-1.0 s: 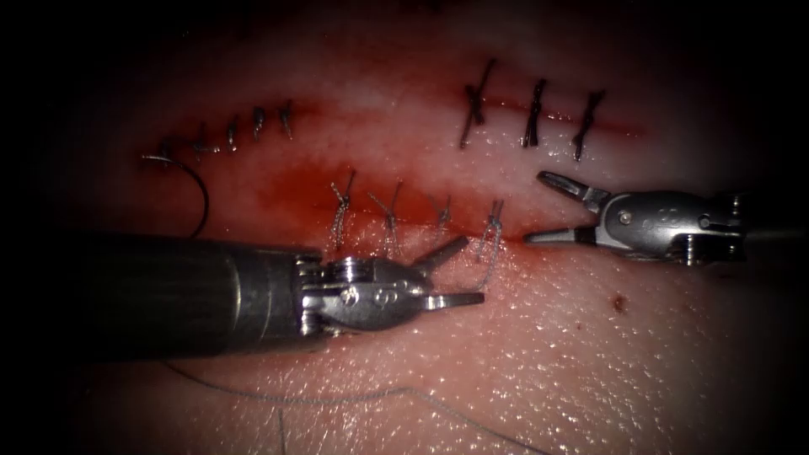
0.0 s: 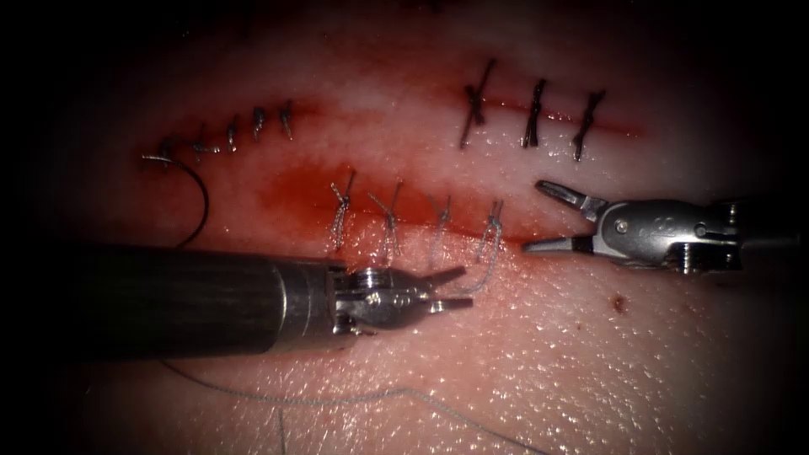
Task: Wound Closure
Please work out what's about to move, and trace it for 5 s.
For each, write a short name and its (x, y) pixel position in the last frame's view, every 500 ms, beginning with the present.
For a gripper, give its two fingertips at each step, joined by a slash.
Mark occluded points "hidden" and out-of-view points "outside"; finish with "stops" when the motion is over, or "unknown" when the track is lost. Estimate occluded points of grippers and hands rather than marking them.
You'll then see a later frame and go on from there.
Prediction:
short gray suture tail: (477, 284) (464, 268) (464, 270) (459, 281) (460, 282) (451, 298) (412, 354) (365, 420) (377, 397) stops
curved suture needle: (186, 200) (186, 200) (186, 200) (186, 200) (186, 200) (186, 200) (186, 200) (186, 200) (182, 200) (169, 206) (169, 209)
long gray suture thread: (307, 388) (307, 388) (307, 388) (307, 388) (307, 388) (307, 388) (307, 388) (307, 388) (306, 353) (250, 344) (243, 378)
left gripper: (464, 269)/(473, 302) (454, 263)/(458, 276) (461, 267)/(464, 274) (465, 270)/(466, 279) (466, 273)/(468, 282) (454, 293)/(455, 303) (408, 350)/(410, 360) (354, 416)/(356, 426) (324, 350)/(329, 384) (247, 348)/(250, 392) (254, 409)/(235, 453)
right gripper: (536, 185)/(523, 248) (499, 210)/(501, 271) (459, 207)/(458, 265) (435, 210)/(437, 265) (430, 214)/(431, 268) (427, 218)/(428, 271) (445, 209)/(443, 264) (468, 196)/(463, 255) (461, 201)/(455, 260) (458, 205)/(453, 264) (459, 215)/(453, 276)

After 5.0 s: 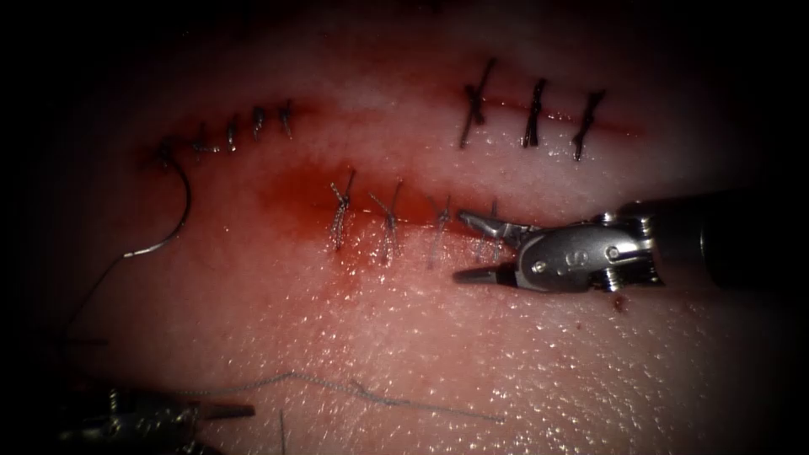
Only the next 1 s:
left gripper: (254, 409)/(235, 453) (301, 276)/(305, 344) (262, 187)/(283, 265)
right gripper: (459, 215)/(453, 276) (507, 195)/(504, 264) (525, 188)/(520, 263)

